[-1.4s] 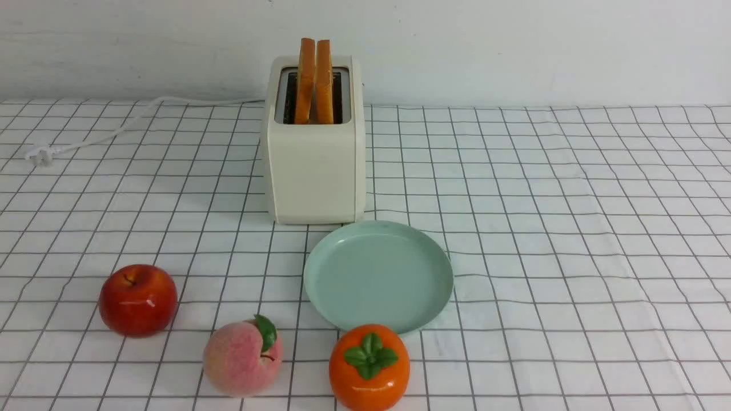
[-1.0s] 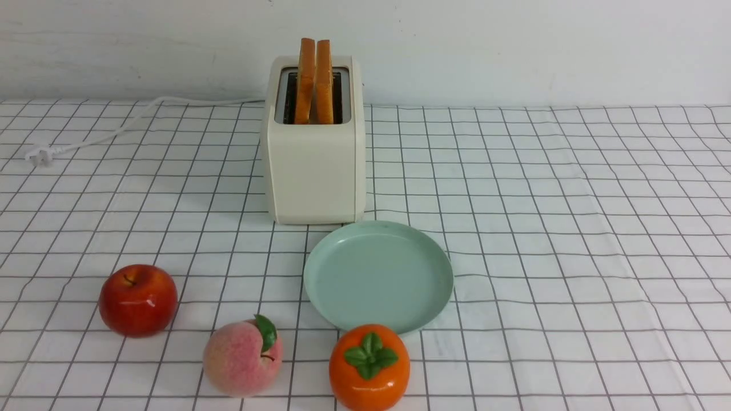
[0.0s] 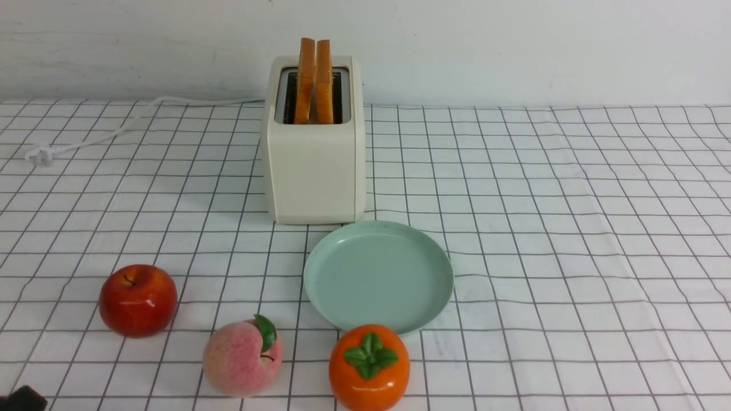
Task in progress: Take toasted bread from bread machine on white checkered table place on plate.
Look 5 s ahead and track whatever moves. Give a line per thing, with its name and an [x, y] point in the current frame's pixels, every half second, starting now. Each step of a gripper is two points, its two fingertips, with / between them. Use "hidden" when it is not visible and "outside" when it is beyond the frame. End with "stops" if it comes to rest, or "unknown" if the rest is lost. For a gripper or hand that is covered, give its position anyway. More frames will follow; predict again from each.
toast slice: [305, 92] [305, 92] [305, 92] [305, 92] [304, 91] [303, 88] [300, 90] [303, 90] [300, 87] [295, 40] [242, 2]
robot's left gripper: outside/[34, 405] outside [7, 195]/[7, 195] [252, 65]/[253, 65] [276, 85]/[308, 98] [282, 76]/[311, 85] [292, 90]/[322, 99] [294, 65]/[323, 72] [301, 75]/[315, 77] [288, 1]/[298, 4] outside

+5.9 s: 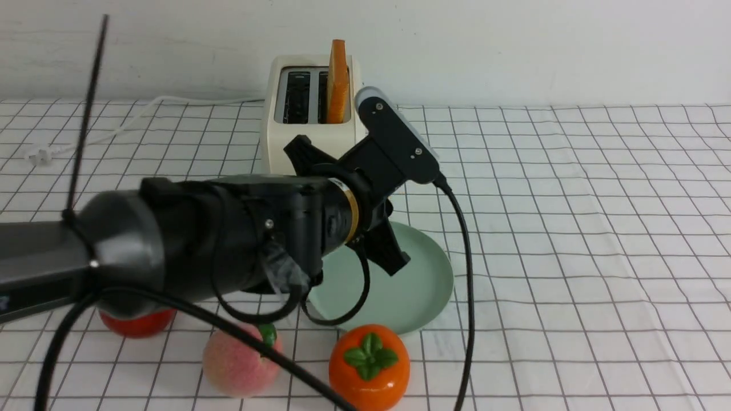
toast slice: [337, 94] [337, 94] [337, 94] [337, 94] [337, 94] [337, 94] [337, 94] [337, 94] [337, 94] [337, 94] [333, 79]
robot's left gripper: [365, 191]/[373, 200] [396, 193]/[403, 202] [396, 211]/[401, 220] [393, 219]/[400, 229] [385, 194]/[422, 234] [368, 141]/[420, 176] [178, 134]/[178, 134] [39, 237]/[39, 237] [32, 223]/[32, 223] stops
robot's right gripper: outside outside outside outside outside outside [705, 222]/[707, 222] [400, 126]/[403, 125] [320, 59]/[363, 56] [321, 87]/[357, 91] [333, 84]/[344, 84]

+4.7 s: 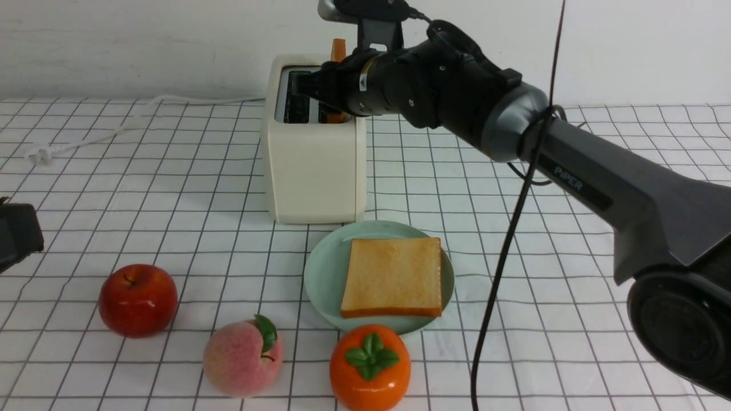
toast slice: [337, 94] [330, 70] [407, 30] [437, 203] [371, 247] [373, 247] [380, 258] stops
robot's left gripper: [32, 223]/[32, 223] [31, 222]/[31, 222] [23, 229]/[23, 229] [28, 281]/[28, 281] [33, 301]/[33, 301] [32, 305]/[32, 305] [38, 283]/[38, 283] [19, 380]/[19, 380] [47, 397]/[47, 397] stops
robot's right gripper: [324, 90]/[349, 92] [332, 58]/[344, 58] outside [477, 165]/[492, 158] [368, 221]/[378, 222] [382, 215]/[407, 221] [515, 171]/[542, 169] [709, 340]/[711, 340] outside outside outside

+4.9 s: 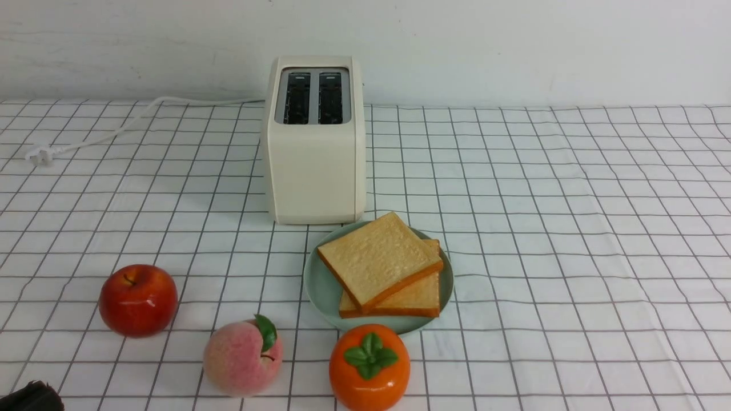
robot's left gripper: [49, 400]/[51, 402] [47, 399]/[51, 401] [47, 398]/[51, 401] [48, 399]/[53, 402] outside outside stops

